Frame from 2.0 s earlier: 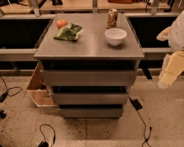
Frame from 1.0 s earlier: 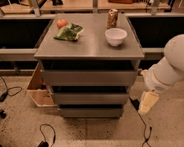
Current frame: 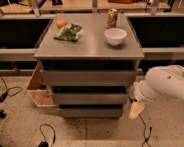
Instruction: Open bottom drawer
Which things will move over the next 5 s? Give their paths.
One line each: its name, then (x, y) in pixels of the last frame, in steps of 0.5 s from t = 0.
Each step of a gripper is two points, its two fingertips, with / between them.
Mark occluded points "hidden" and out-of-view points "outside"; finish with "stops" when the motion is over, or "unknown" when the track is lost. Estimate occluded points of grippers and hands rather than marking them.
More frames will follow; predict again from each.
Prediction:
gray drawer: (91, 111) (91, 111) (91, 111) (91, 111) (91, 111) (91, 111) (91, 111) (91, 111) (91, 112) (91, 115) (91, 117)
robot gripper: (134, 84)/(131, 118) (127, 92)/(125, 124) (121, 100)/(120, 130) (118, 106)/(117, 134) (114, 107)/(113, 133) (110, 108)/(110, 131) (108, 106)/(107, 127) (108, 106)/(107, 125) (113, 107)/(112, 119) (117, 113)/(116, 122) (119, 117)/(118, 126)

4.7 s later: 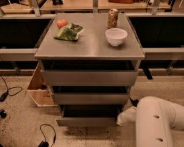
gray drawer: (91, 116) (91, 118) (91, 120) (91, 122) (91, 123) stops
robot gripper: (118, 114)/(117, 123) (119, 118)/(118, 128) (120, 122)/(119, 132) (121, 125)/(120, 135) (122, 127)/(121, 138) (122, 128)/(121, 139) (122, 128)/(121, 139) (120, 127)/(119, 142) (118, 127)/(117, 145) (115, 126)/(114, 146) (112, 128)/(112, 146)

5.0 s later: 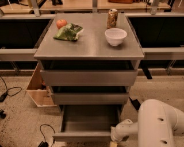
gray drawer: (91, 124) (91, 124) (91, 125) (91, 127) stops
robot gripper: (112, 128)/(112, 146) (112, 129)/(111, 146) (112, 132)/(111, 146) (112, 135)/(111, 146) (112, 136)/(111, 146) (112, 137)/(111, 146) stops

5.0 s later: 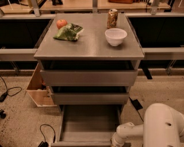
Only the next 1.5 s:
robot gripper: (112, 138)/(112, 146) (114, 135)/(114, 146) (115, 133)/(117, 146) (116, 131)/(118, 146)

